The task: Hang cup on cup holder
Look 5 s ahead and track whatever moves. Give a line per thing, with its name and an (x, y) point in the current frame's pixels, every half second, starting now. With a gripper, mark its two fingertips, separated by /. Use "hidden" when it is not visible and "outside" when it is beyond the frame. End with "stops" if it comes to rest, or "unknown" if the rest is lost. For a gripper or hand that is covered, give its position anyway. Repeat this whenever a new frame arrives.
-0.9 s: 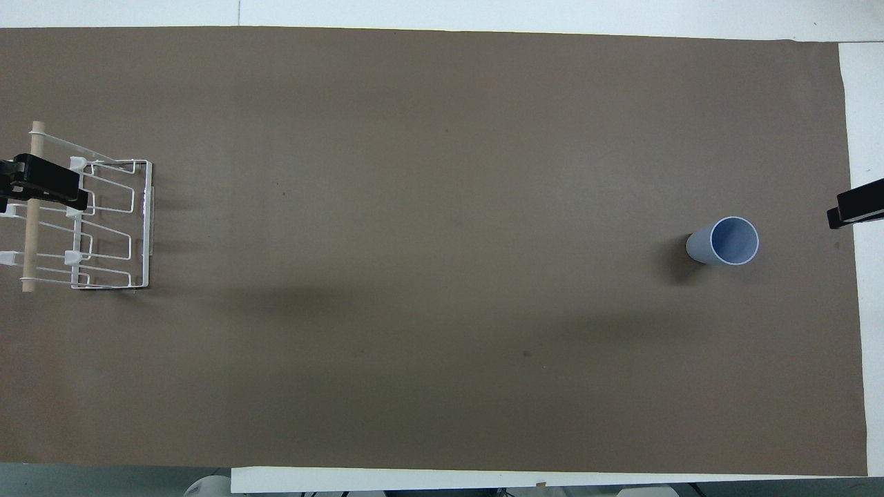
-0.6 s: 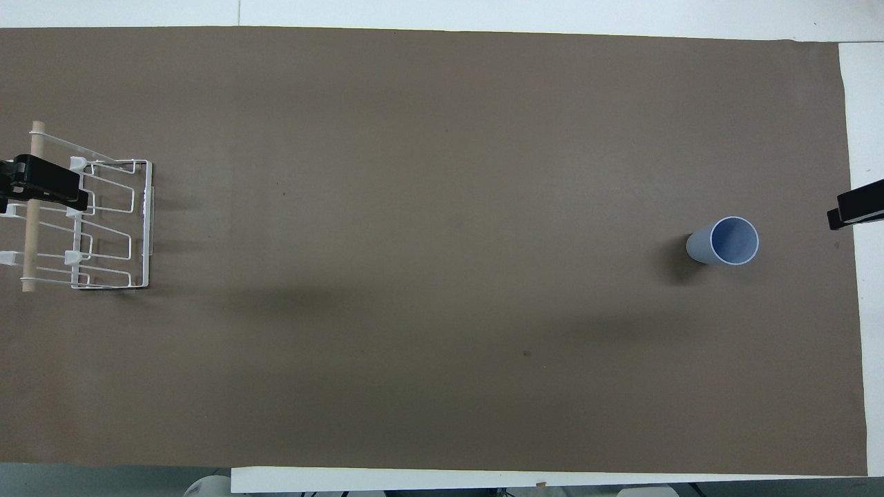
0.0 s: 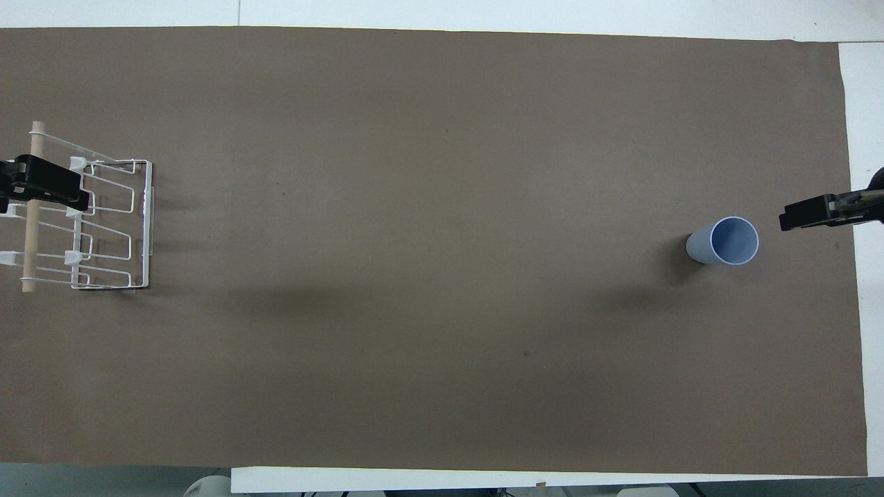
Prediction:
blue cup: (724, 242) (724, 242) (722, 242) (722, 250) (720, 250) (611, 234) (480, 232) (413, 241) (385, 247) stops
robot's left gripper: (80, 201)/(4, 204) (80, 202)/(4, 205) (80, 202)/(4, 205) (78, 202)/(2, 205) (78, 202)/(2, 205) (78, 200)/(2, 208) (156, 179)/(101, 228) (234, 175)/(221, 250) (300, 202)/(298, 270) (360, 216)/(360, 284) (390, 223)/(396, 274)
robot's right gripper: (857, 215)/(788, 221) (809, 240)/(754, 247) (777, 239)/(728, 246) (747, 249)/(727, 253) (737, 247)/(735, 248) (628, 230)/(626, 231) (482, 247)/(480, 246) (411, 258)/(409, 257) (400, 262)/(397, 261) (400, 262)/(398, 261) (405, 257)/(403, 256)

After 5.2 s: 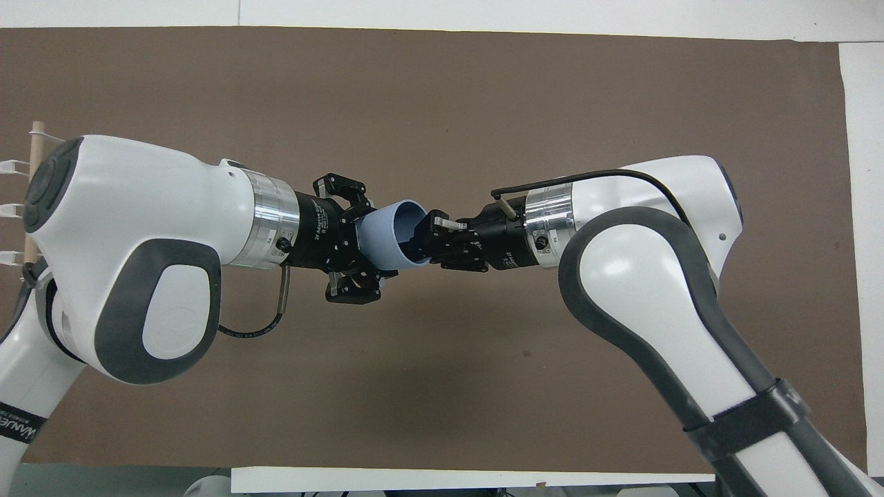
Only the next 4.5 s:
blue cup: (387, 237) (286, 225) hidden (69, 157) (64, 149) (71, 144) (80, 144) (102, 174) hidden (102, 174)
robot's left gripper: (384, 219)/(392, 270) (264, 206)/(268, 255) (153, 195)/(140, 241) (63, 138)/(51, 186) (13, 122)/(4, 172) (57, 123)/(48, 168) (78, 112)/(67, 165) (42, 99)/(38, 158) (25, 97)/(15, 158) outside
robot's right gripper: (404, 256)/(400, 254) (476, 216)/(447, 192) (706, 199)/(652, 187) outside/(804, 227) (882, 224)/(799, 225) outside/(807, 226) stops

